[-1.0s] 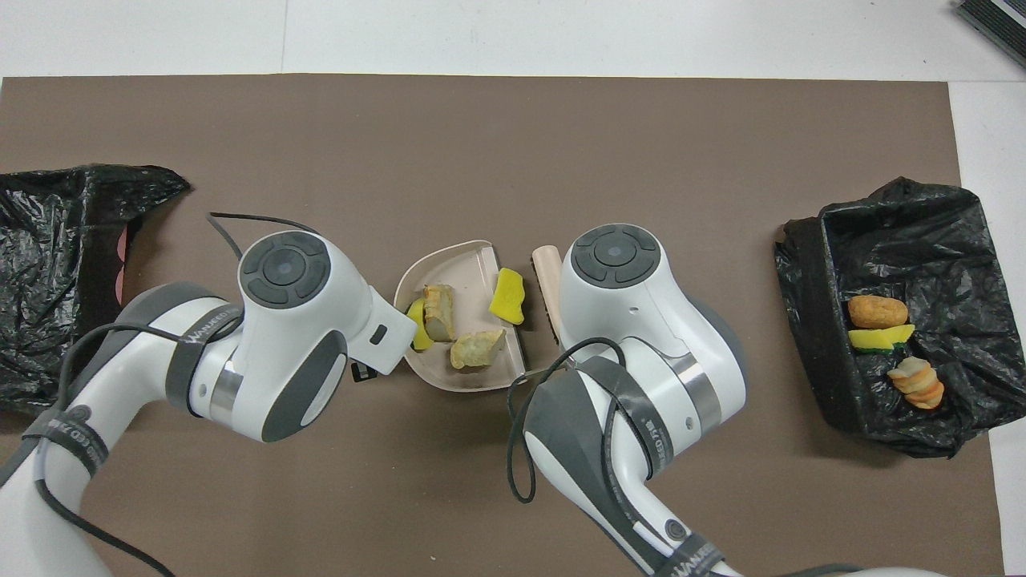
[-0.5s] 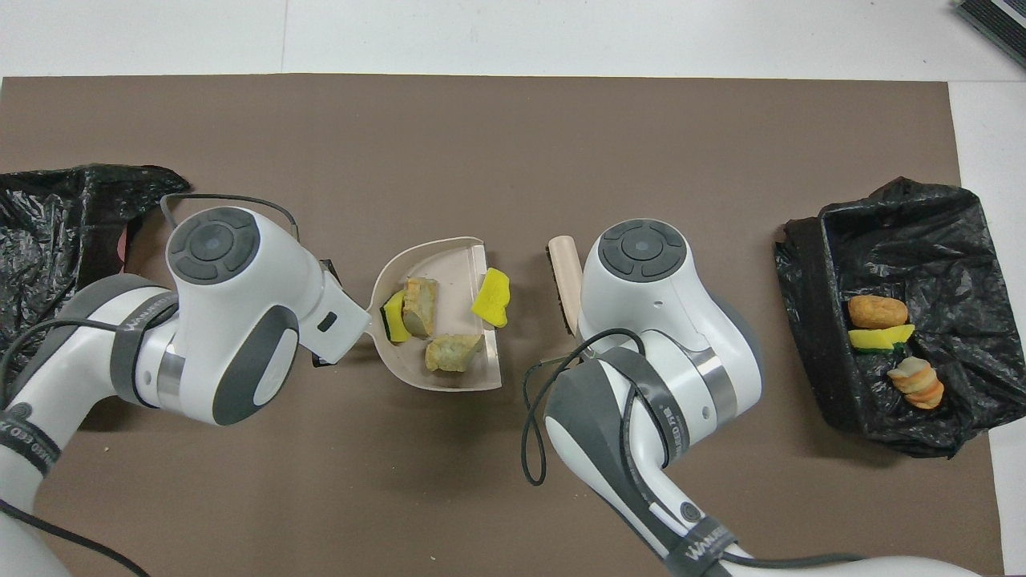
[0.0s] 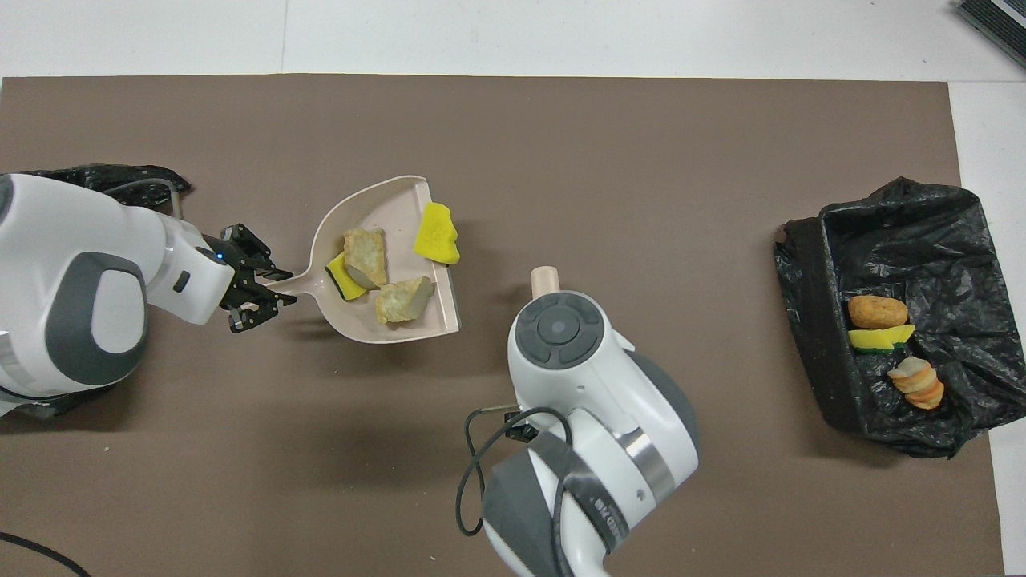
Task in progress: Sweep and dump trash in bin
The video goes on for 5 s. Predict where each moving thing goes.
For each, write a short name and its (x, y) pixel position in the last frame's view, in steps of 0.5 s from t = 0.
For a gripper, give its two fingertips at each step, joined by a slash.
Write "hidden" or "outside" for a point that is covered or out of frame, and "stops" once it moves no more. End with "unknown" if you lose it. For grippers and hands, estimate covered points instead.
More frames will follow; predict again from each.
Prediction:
beige dustpan: (375, 264) (295, 241) (186, 252) (76, 267) (4, 276) hidden hidden hidden hidden (43, 256) (144, 237)
beige hand brush: (553, 369) (506, 445) (488, 475) stops
yellow sponge piece: (436, 234) (337, 214) (216, 229) (141, 237) hidden hidden (27, 245) (21, 247) (18, 247) hidden hidden
yellow-green sponge piece: (345, 277) (267, 257) (158, 263) (79, 269) hidden hidden hidden hidden (2, 322) stops
tan food scrap: (366, 256) (285, 234) (178, 242) (101, 252) hidden hidden (6, 252) hidden hidden hidden hidden
tan food scrap: (404, 300) (310, 287) (192, 306) (111, 316) hidden hidden (30, 303) (26, 304) (27, 303) hidden (27, 303)
robot's left gripper: (284, 294)/(281, 274) (221, 268)/(218, 247) (72, 282)/(72, 259) outside outside outside outside outside outside outside (109, 299)/(85, 286)
robot's right gripper: (573, 437)/(554, 439) (510, 528)/(492, 528) (499, 551)/(481, 551) (503, 548)/(476, 549) (525, 485)/(464, 478) (612, 363)/(545, 346) (790, 293)/(704, 280) (881, 288)/(781, 277) (900, 281)/(803, 266) (899, 294)/(805, 276) (891, 291)/(799, 279)

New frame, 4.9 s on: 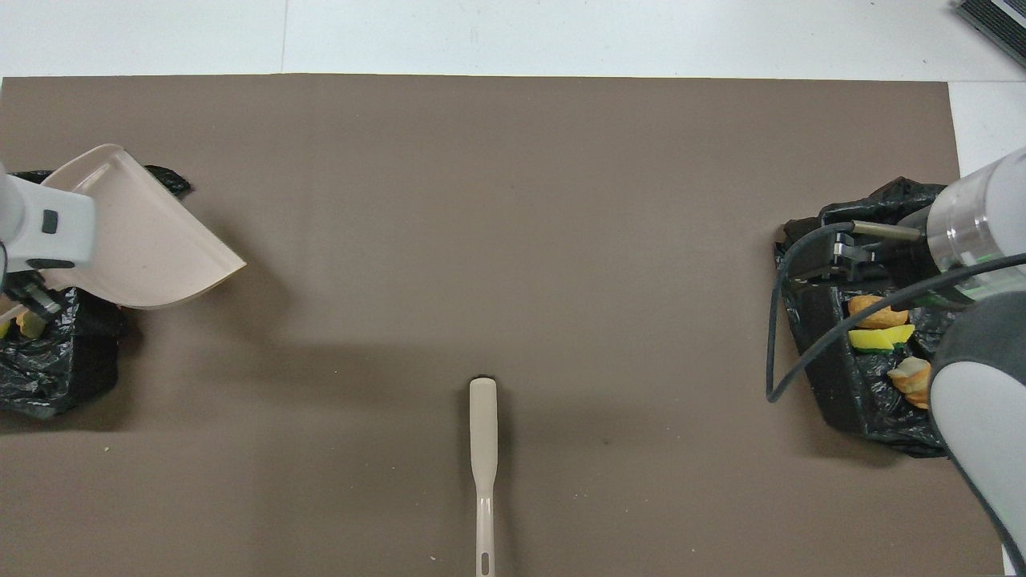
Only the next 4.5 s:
beige dustpan: (127, 237) (287, 236) (408, 248) (479, 267) (487, 272) stops
robot's left gripper: (89, 299)/(66, 285) (274, 305)/(249, 300) (413, 316)/(389, 316) (490, 327)/(470, 327) (497, 322)/(472, 323) (475, 287)/(414, 296) (354, 239)/(287, 241) (202, 240)/(127, 236) (137, 238)/(56, 241) (189, 249)/(107, 246)

